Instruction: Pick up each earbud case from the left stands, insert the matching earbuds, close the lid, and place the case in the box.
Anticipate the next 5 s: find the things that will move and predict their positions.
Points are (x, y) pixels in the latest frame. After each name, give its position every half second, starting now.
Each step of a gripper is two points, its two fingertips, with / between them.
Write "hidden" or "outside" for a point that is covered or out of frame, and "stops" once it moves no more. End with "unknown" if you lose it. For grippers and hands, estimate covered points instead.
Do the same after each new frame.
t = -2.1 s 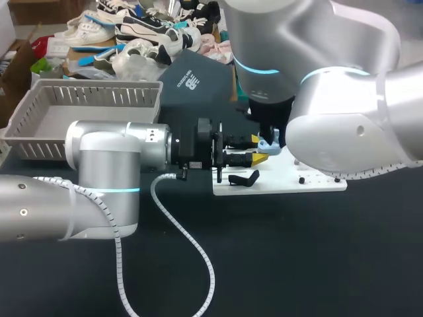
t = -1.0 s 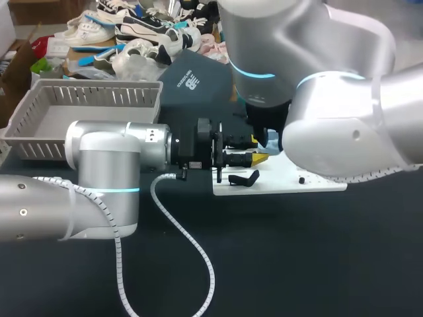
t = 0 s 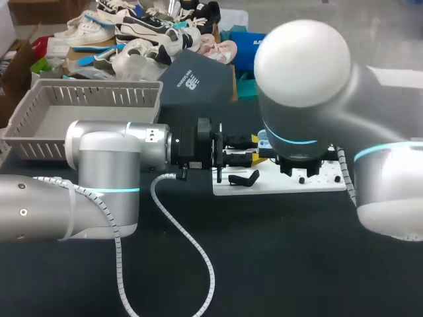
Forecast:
light blue earbud case: (270, 143) (270, 143) (270, 143) (270, 143) (268, 142) (261, 140) (254, 138) stops
light blue earbud: hidden hidden (274, 143) (274, 143) (273, 143) (266, 141) (259, 139) stops
robot's left gripper: (267, 146)/(268, 156) (267, 146)/(268, 156) (267, 146)/(268, 156) (267, 146)/(268, 156) (266, 145)/(267, 155) (254, 140)/(254, 150) (248, 141)/(249, 151) stops
robot's right gripper: (294, 172)/(309, 173) (303, 174)/(317, 173) (306, 165)/(318, 166) (300, 158)/(312, 160) (300, 156)/(311, 158) (300, 158)/(311, 160) (297, 157)/(309, 160) (293, 158)/(306, 161) (294, 159)/(306, 162) stops

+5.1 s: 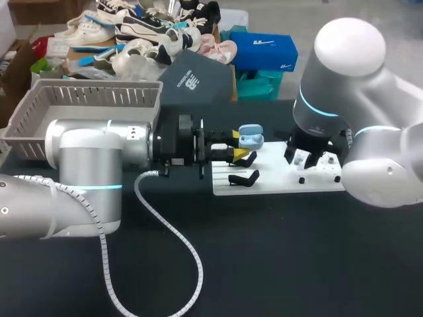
light blue earbud: (299, 160) (299, 160) (299, 160) (299, 160) (299, 160) (299, 159) (301, 159) (302, 164) (302, 168) hidden hidden
robot's right gripper: (294, 162)/(306, 166) (294, 162)/(306, 165) (295, 162)/(306, 166) (296, 162)/(306, 165) (297, 162)/(304, 164) (297, 162)/(303, 164) (300, 159)/(306, 161) (304, 166)/(310, 167) (292, 172)/(299, 172) (274, 169)/(281, 167) (260, 158)/(267, 155)

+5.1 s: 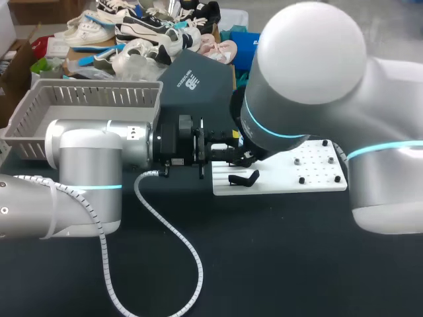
robot's right gripper: (256, 157)/(262, 153) (252, 146)/(258, 142) (251, 139)/(256, 135) (247, 140)/(253, 136) (247, 140)/(253, 137) (247, 139)/(252, 136) (246, 139)/(252, 136) (244, 141)/(254, 134) (241, 135)/(252, 129) (253, 119)/(264, 114) (255, 115)/(265, 111)

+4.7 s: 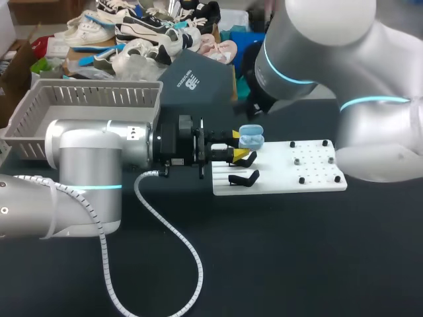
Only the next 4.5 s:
light blue earbud case: (251, 137) (251, 137) (251, 137) (251, 140) (236, 134) (211, 121) (185, 109) (165, 105) (148, 108) (132, 110)
robot's left gripper: (248, 141)/(249, 151) (248, 141)/(249, 151) (248, 141)/(249, 151) (248, 141)/(249, 151) (248, 141)/(249, 151) (240, 128)/(241, 138) (199, 105)/(201, 115) (144, 105)/(147, 113) (128, 104)/(133, 111) (127, 114)/(131, 120)
robot's right gripper: (255, 116)/(266, 111) (254, 117)/(265, 113) (254, 120)/(264, 117) (255, 125)/(265, 121) (260, 131)/(270, 127) (286, 170)/(297, 167) (301, 185)/(312, 182) (303, 190)/(312, 188) (305, 193)/(315, 190) (306, 192)/(316, 190)

